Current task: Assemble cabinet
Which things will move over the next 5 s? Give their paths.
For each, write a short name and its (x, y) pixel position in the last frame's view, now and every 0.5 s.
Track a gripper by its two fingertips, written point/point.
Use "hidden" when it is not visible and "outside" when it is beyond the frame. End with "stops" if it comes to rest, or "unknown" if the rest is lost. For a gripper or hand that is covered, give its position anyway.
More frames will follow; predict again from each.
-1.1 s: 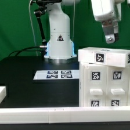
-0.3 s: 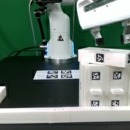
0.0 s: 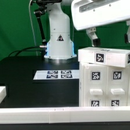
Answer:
white cabinet body with two doors: (106, 86) (106, 86) (106, 86) (106, 86) (106, 86) (103, 86) (101, 86) (104, 86) (105, 86) stops
gripper: (98, 46)/(127, 42) (94, 48)/(129, 44) (91, 49)/(123, 46) (95, 53)/(117, 48) (97, 56)/(115, 51) (97, 59)/(115, 54) (96, 58)/(111, 55) (94, 57)/(115, 56) (93, 57)/(117, 57) (93, 55)/(115, 57) (95, 55)/(111, 58)

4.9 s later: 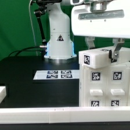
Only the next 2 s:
gripper: (94, 55)/(112, 58) (97, 55)/(108, 58) (100, 54)/(104, 58) (103, 51)/(105, 55) (117, 41)/(123, 44)

